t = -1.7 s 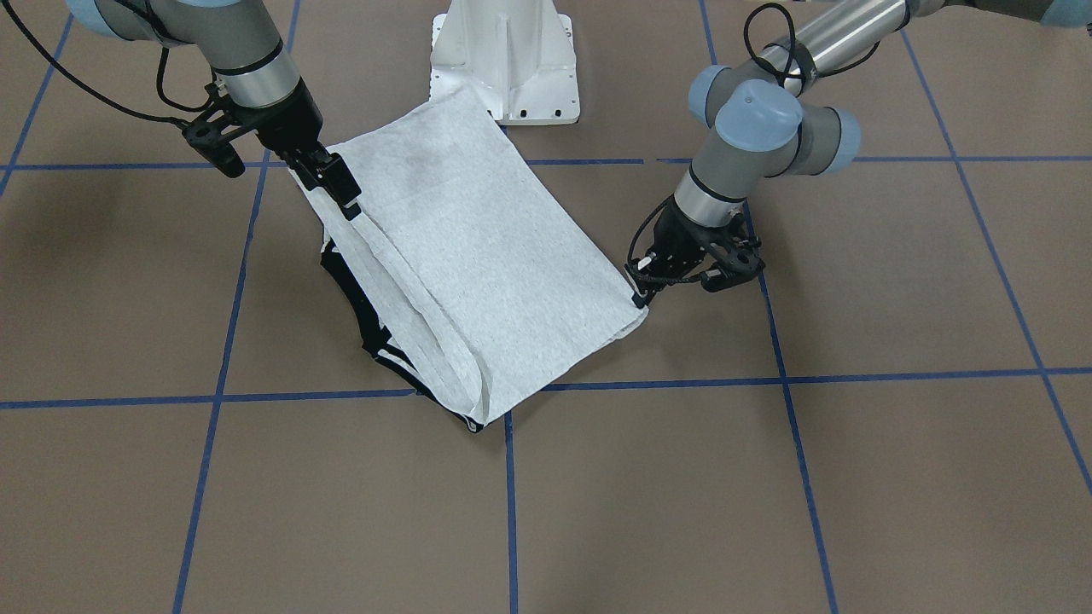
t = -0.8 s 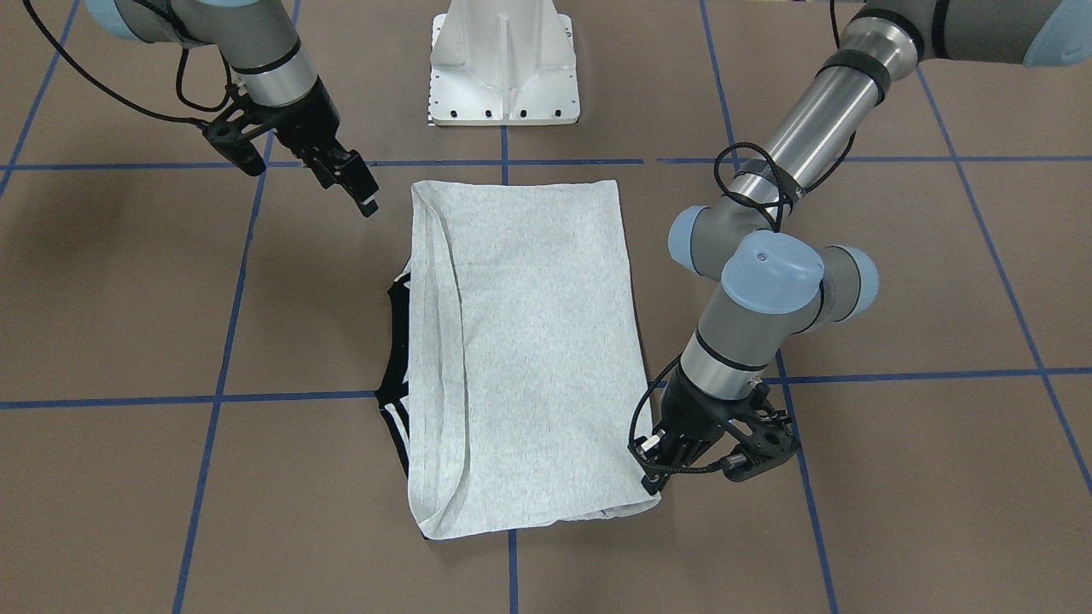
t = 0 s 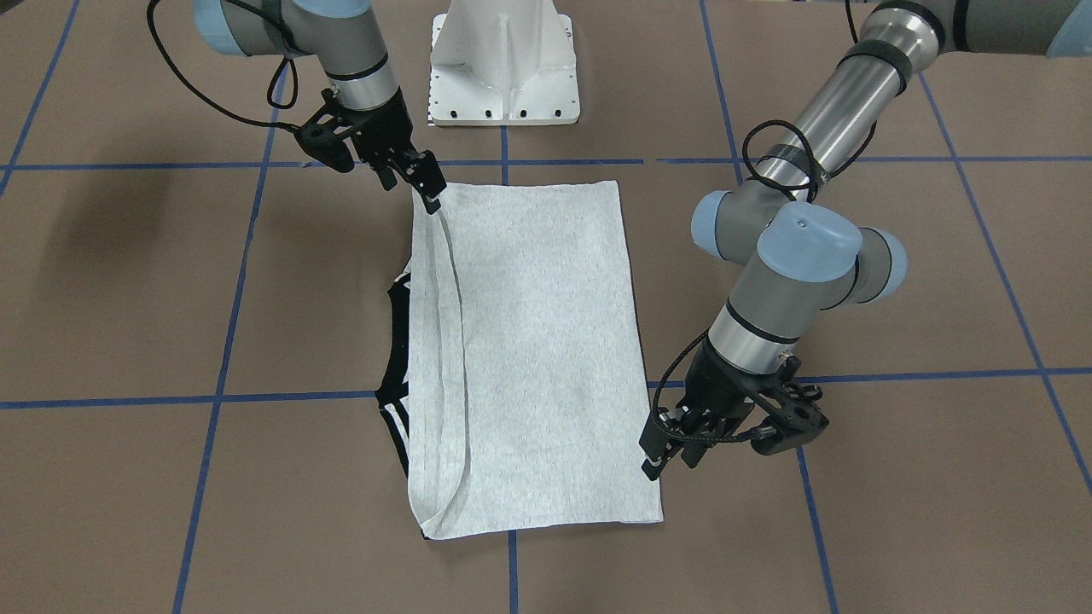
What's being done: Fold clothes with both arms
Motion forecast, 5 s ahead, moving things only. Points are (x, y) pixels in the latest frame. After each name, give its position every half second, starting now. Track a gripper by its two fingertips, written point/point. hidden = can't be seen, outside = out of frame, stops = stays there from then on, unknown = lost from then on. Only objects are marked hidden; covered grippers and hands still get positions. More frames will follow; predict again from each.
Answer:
robot's left gripper: (684, 465)/(648, 476) (691, 438)/(656, 447) (698, 430)/(663, 438) (698, 429)/(663, 437) (698, 428)/(663, 436) (697, 428)/(662, 436) (696, 427)/(661, 434) (692, 422)/(658, 430) (645, 324)/(617, 330) (611, 230)/(588, 237) (613, 201)/(590, 210)
robot's right gripper: (434, 212)/(394, 190) (453, 203)/(417, 177) (467, 215)/(437, 184) (461, 219)/(432, 188) (461, 218)/(433, 188) (462, 220)/(436, 191) (458, 213)/(447, 201) (455, 206)/(453, 204) (451, 195)/(449, 193) stops

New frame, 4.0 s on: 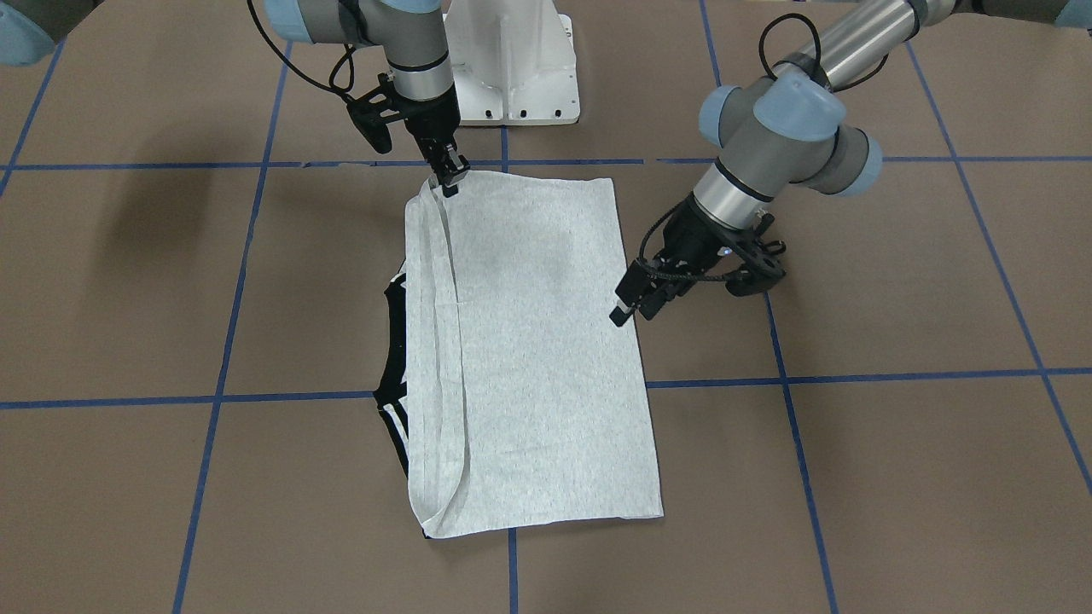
grey garment with black trim: (522, 353) (521, 351) (521, 349) (520, 346) (520, 336) (520, 327) (519, 313) (511, 283) (516, 310) (521, 337) (526, 363)
robot's left gripper: (643, 320)/(615, 326) (611, 228)/(588, 235) (613, 200)/(590, 209) (613, 194)/(592, 203) (608, 191)/(593, 198) (593, 171)/(592, 172) (582, 151)/(582, 151) (577, 117)/(576, 117) (581, 168)/(581, 168) (595, 259)/(594, 260) (626, 368)/(625, 368)
robot's right gripper: (451, 195)/(449, 193) (447, 192)/(445, 189) (449, 189)/(447, 187) (449, 189)/(447, 187) (451, 188)/(449, 186) (451, 187)/(449, 185) (449, 153)/(447, 151) (434, 138)/(432, 136) (434, 199)/(431, 196) (457, 282)/(455, 280) (463, 366)/(459, 362)

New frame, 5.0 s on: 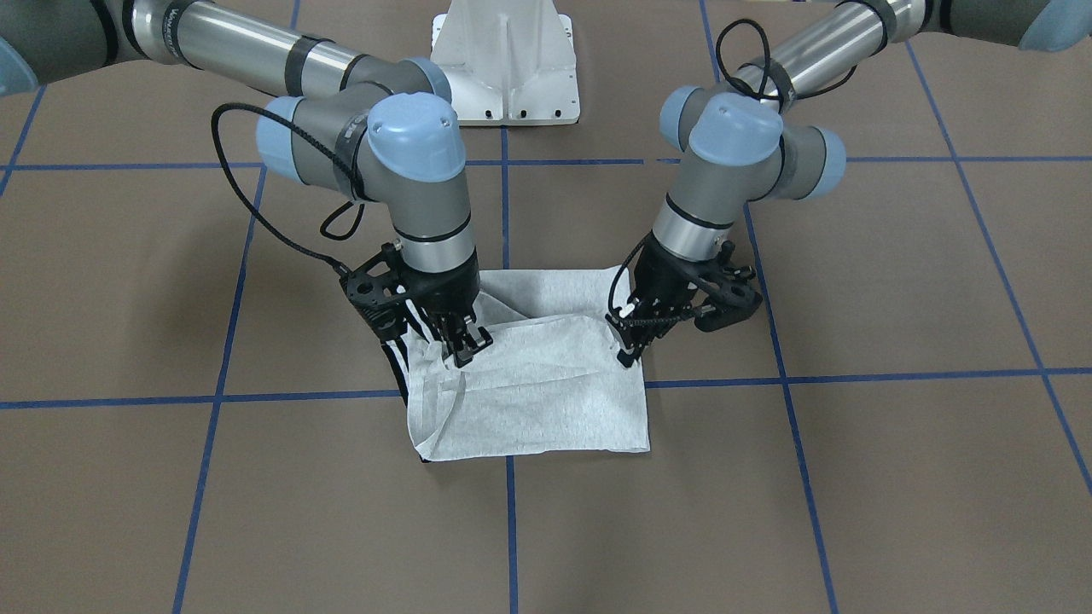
robot's left gripper: (625, 364)/(624, 365) (703, 440)/(667, 457) (746, 447)/(695, 466) (793, 396)/(735, 391) (922, 365)/(858, 342) (1068, 326)/(1001, 298) outside/(1063, 278) outside/(1090, 278) outside outside outside
robot's right gripper: (463, 363)/(460, 360) (446, 452)/(414, 426) (383, 491)/(325, 455) (240, 472)/(174, 450) (38, 445)/outside outside outside outside outside outside outside

